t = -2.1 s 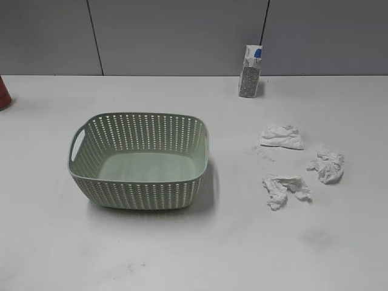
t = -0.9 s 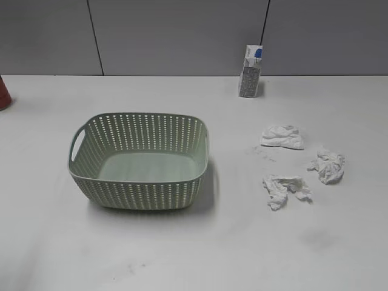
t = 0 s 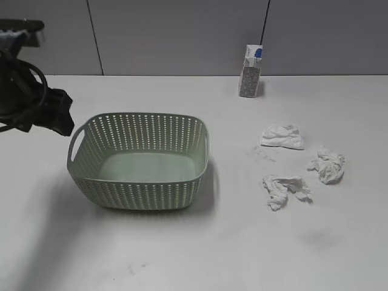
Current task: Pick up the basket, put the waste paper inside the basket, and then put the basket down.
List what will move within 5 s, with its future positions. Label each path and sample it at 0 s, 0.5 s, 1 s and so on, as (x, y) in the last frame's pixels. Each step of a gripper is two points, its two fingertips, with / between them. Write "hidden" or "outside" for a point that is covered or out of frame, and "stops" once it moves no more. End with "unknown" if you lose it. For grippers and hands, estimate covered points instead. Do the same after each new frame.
green perforated basket: (139, 161) (139, 161) (139, 161) (136, 157) (132, 138) (130, 144) (130, 145) (130, 146) stops
crumpled white tissue ball: (327, 165) (327, 165) (327, 165) (327, 165) (327, 165) (327, 165) (327, 166) (328, 167) (263, 125) (165, 62) (138, 160)
robot's left gripper: (32, 125)/(67, 130) (68, 146)/(99, 148) (78, 161)/(92, 162) (86, 154)/(86, 154) (79, 141)/(79, 141) (78, 143)/(78, 143) (78, 143)/(78, 143) stops
robot's right gripper: outside outside outside outside outside (349, 153)/(383, 156) (324, 165)/(352, 164) (329, 169)/(338, 169) (281, 111)/(283, 111) (168, 68)/(169, 67) (134, 110)/(167, 87)

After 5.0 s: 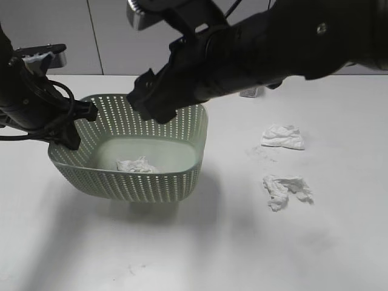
folded white tissue: (283, 137) (282, 137) (281, 128) (280, 119) (253, 61) (185, 82) (165, 151) (165, 149) stops
twisted white tissue: (286, 191) (286, 191) (286, 191) (286, 191) (286, 191) (286, 191) (286, 191) (286, 191) (286, 193) (278, 125) (260, 35)
robot's right gripper: (135, 103)/(169, 81) (249, 72)/(279, 64) (269, 142)/(293, 132) (276, 142)/(283, 139) (272, 59)/(273, 59) (168, 70)/(172, 67) (169, 107)/(196, 81) (288, 157)/(318, 141) (270, 182)/(297, 170) (286, 182)/(289, 181) (250, 6)/(252, 5)

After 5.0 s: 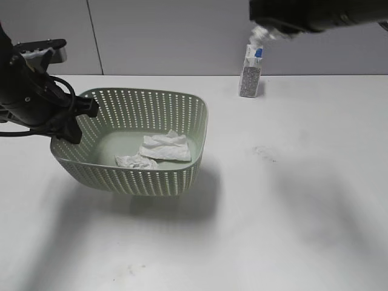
green perforated basket: (131, 142) (131, 148) (132, 158) (152, 129) (176, 115) (176, 127) stops
crumpled white tissue ball: (136, 162) (137, 168) (135, 177) (157, 147) (187, 129) (186, 139) stops
folded white tissue: (166, 147) (166, 153) (167, 162) (182, 136) (199, 122) (197, 133) stops
twisted white tissue: (269, 32) (160, 75) (170, 142) (179, 123) (197, 112) (196, 124) stops
robot's left gripper: (78, 139)/(79, 139) (80, 145)/(80, 145) (81, 155)/(81, 155) (107, 119)/(107, 119) (131, 117)/(131, 117) (122, 124)/(135, 123) (96, 95)/(132, 96) (33, 76)/(71, 83) outside/(7, 48) outside outside
robot's right gripper: (260, 17)/(263, 17) (147, 64)/(150, 62) (142, 107)/(176, 87) (277, 64)/(311, 55) (349, 55)/(387, 49) outside outside outside outside stops

